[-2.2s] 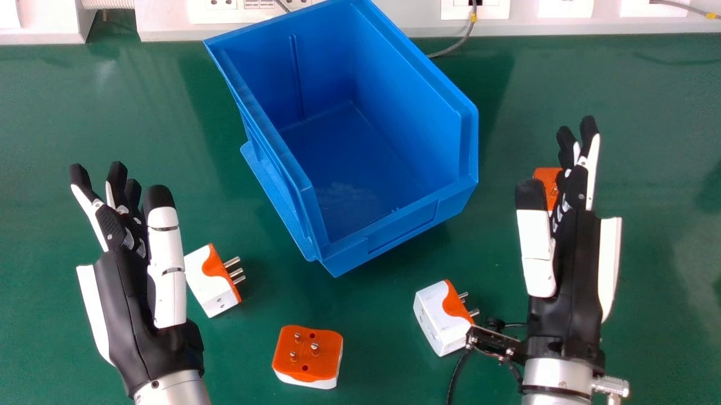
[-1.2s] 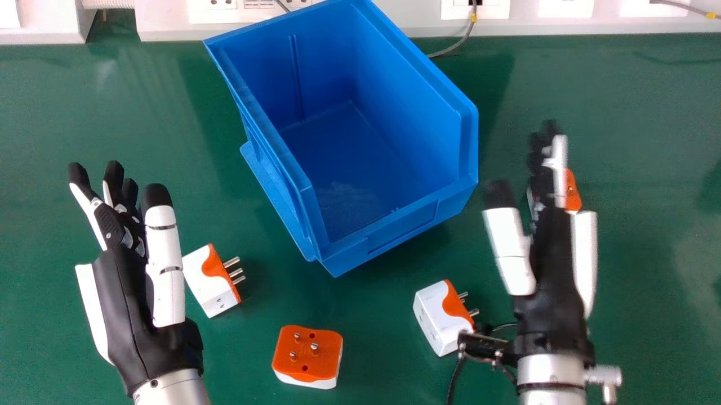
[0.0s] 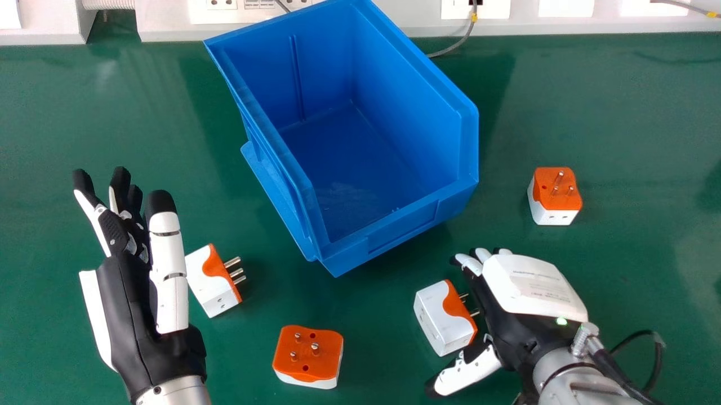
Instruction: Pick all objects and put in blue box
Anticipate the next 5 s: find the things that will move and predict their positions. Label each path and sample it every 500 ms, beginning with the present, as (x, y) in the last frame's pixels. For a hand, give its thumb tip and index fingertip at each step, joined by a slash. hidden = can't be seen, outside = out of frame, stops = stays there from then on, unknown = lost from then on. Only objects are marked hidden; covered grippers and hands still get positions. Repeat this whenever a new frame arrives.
white and orange plug adapter: (444, 318) (433, 313) (422, 299) (422, 295) (416, 288) (429, 216) (407, 184) (375, 166) (308, 131) (287, 127) (284, 128)
white and orange plug adapter: (308, 357) (298, 358) (287, 360) (291, 359) (298, 357) stops
white and orange plug adapter: (554, 196) (539, 195) (525, 195) (531, 195) (541, 194) hidden hidden (554, 192) (554, 192) (550, 194) (546, 196)
white and orange plug adapter: (211, 280) (200, 285) (189, 289) (193, 287) (201, 283) (203, 282) (205, 280) (207, 277) (207, 277) (206, 280) (204, 282)
blue plastic bin: (344, 135) (331, 137) (317, 140) (322, 138) (331, 136) (333, 135) (336, 134) (340, 132) (340, 132) (337, 133) (333, 135)
left robot hand: (160, 196)/(81, 174) (162, 196)/(82, 174) (165, 194)/(84, 173) (166, 194)/(85, 173) (166, 194)/(85, 173) (167, 194)/(85, 172) (167, 188)/(84, 166) (167, 180)/(82, 159) (170, 176)/(86, 153) stops
right robot hand: (430, 390)/(454, 261) (425, 364)/(429, 252) (415, 348)/(419, 251) (412, 339)/(422, 254) (406, 336)/(417, 244) (407, 269)/(430, 167) (388, 235)/(406, 136) (362, 214)/(371, 121) (346, 216)/(393, 54) (330, 299)/(354, 137) (309, 379)/(297, 237)

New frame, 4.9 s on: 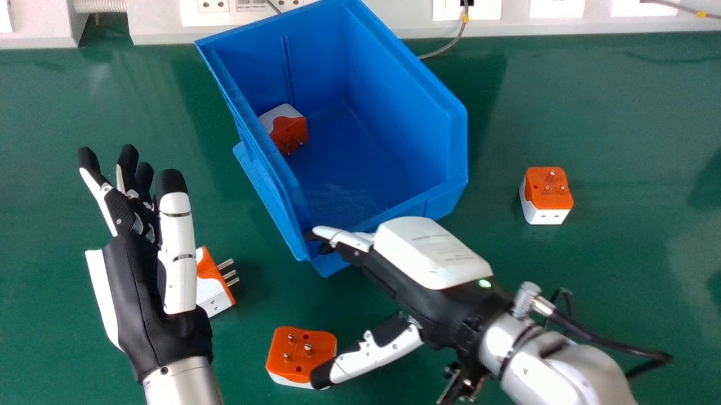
white and orange plug adapter: (282, 129) (292, 125) (314, 110) (308, 134) (313, 173) (319, 163) stops
white and orange plug adapter: (301, 358) (301, 358) (301, 358) (304, 357) (304, 357) (304, 357) (304, 357) (294, 350) (284, 344) (274, 352) (266, 370)
blue plastic bin: (335, 135) (329, 133) (338, 137) (343, 144) (347, 123) (349, 114) stops
right robot hand: (317, 379)/(308, 235) (277, 377)/(257, 244) (293, 404)/(247, 283) (325, 404)/(270, 303) (333, 362)/(296, 229) (328, 313)/(301, 162) (315, 349)/(293, 194) (319, 372)/(276, 248) (323, 396)/(258, 302) (319, 404)/(245, 329) (311, 404)/(235, 338)

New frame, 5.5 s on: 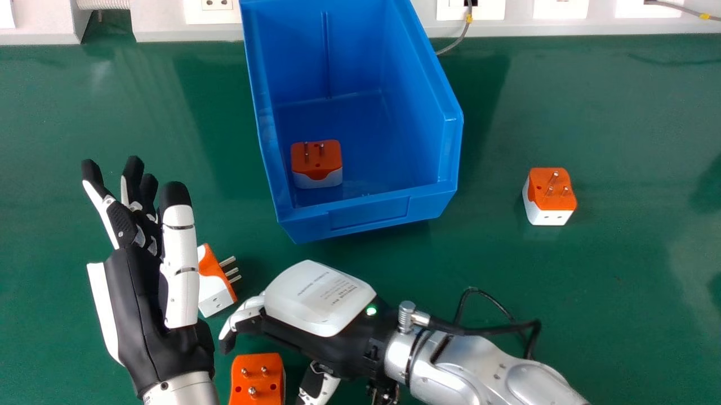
white and orange plug adapter: (319, 163) (309, 166) (305, 166) (311, 165) (319, 163) (319, 163) (320, 161) (321, 159) (320, 145) (320, 125) (320, 125)
white and orange plug adapter: (257, 388) (253, 392) (251, 397) (272, 387) (323, 320) (368, 197) (375, 135) (368, 137) (369, 151) (385, 121) (385, 124)
white and orange plug adapter: (552, 196) (541, 195) (536, 195) (543, 195) (554, 196) (554, 196) hidden (558, 192) stops
blue plastic bin: (349, 114) (339, 116) (335, 117) (341, 116) (350, 114) stops
right robot hand: (302, 404)/(225, 347) (291, 404)/(228, 356) (285, 404)/(230, 363) (301, 401)/(261, 349) (341, 350)/(331, 276) (375, 237)/(393, 160) (358, 170)/(375, 100) (341, 141)/(352, 79) (334, 140)/(344, 77) (343, 139)/(355, 71) (378, 139)/(404, 67)

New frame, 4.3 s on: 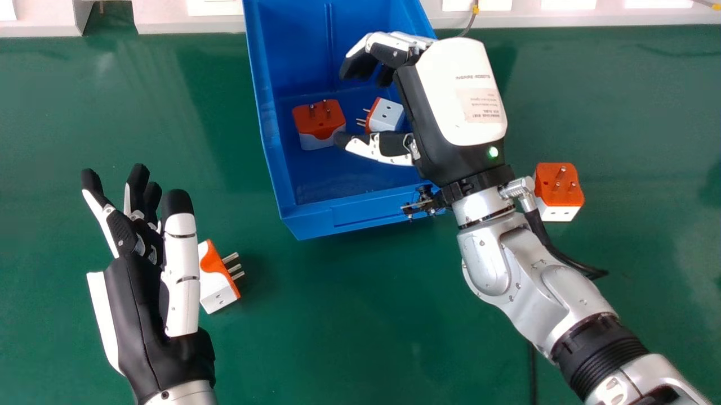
white and orange plug adapter: (558, 192) (558, 192) (556, 192) (555, 192) (556, 190) (559, 185) (559, 175) (559, 168) (560, 169) (561, 175) (565, 191)
right robot hand: (337, 139)/(344, 74) (352, 139)/(372, 66) (446, 142)/(483, 75) (509, 182)/(546, 103) (497, 240)/(518, 133) (490, 240)/(509, 136) (502, 215)/(535, 105) (510, 209)/(547, 95) (512, 223)/(532, 116) (515, 226)/(508, 137) (518, 221)/(514, 149)

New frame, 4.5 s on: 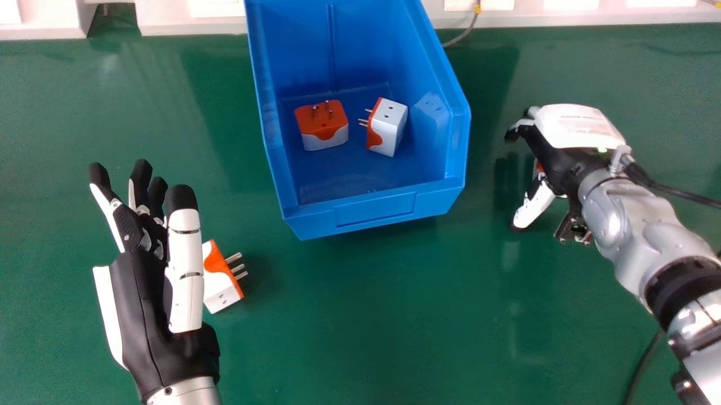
white and orange plug adapter: (320, 125) (320, 125) (320, 125) (322, 124) (323, 124) (323, 124) (320, 124) (306, 127) (305, 126) (319, 123) (319, 124)
white and orange plug adapter: (384, 127) (384, 127) (384, 127) (387, 126) (389, 126) (389, 126) (385, 126) (369, 127) (370, 126) (384, 125) (384, 126)
white and orange plug adapter: (561, 175) (565, 191) (570, 207) (574, 216) (575, 216) (575, 216) (571, 215) (552, 210) (552, 210) (538, 152) (544, 81)
blue plastic bin: (353, 111) (353, 111) (353, 111) (355, 111) (356, 110) (356, 110) (353, 111) (336, 112) (336, 111) (350, 109) (351, 111)
right robot hand: (515, 226)/(508, 137) (518, 221)/(514, 149) (521, 217)/(519, 160) (523, 220)/(524, 125) (530, 232)/(531, 102) (560, 264)/(552, 138) (560, 278)/(548, 164) (540, 257)/(527, 181) (536, 249)/(528, 186) (512, 194)/(514, 122) (501, 129)/(531, 35)

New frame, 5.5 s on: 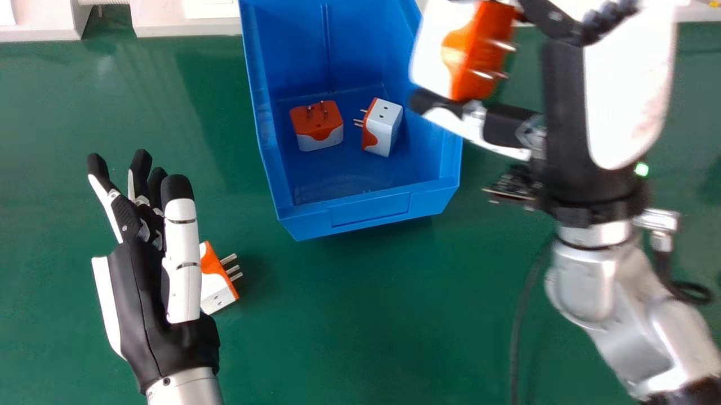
white and orange plug adapter: (462, 48) (327, 107) (358, 119) (363, 158) (351, 156) hidden (348, 156) stops
white and orange plug adapter: (208, 276) (208, 276) (208, 276) (208, 276) (208, 276) (208, 276) (208, 276) (208, 276) (208, 276) (213, 285) (218, 294)
left robot hand: (176, 180)/(95, 159) (173, 178)/(94, 156) (167, 178)/(88, 155) (167, 178)/(87, 155) (159, 177)/(75, 157) (107, 176)/(26, 170) (18, 164)/(0, 180) (20, 155)/(0, 172) (19, 164)/(0, 180) stops
right robot hand: (413, 101)/(456, 0) (305, 160)/(294, 72) (341, 165)/(330, 90) (331, 155)/(332, 19) (291, 167)/(327, 18) (232, 293)/(176, 115) (225, 357)/(99, 253) (287, 363)/(181, 273) (249, 361)/(131, 256) (256, 362)/(159, 277) (263, 363)/(187, 297)

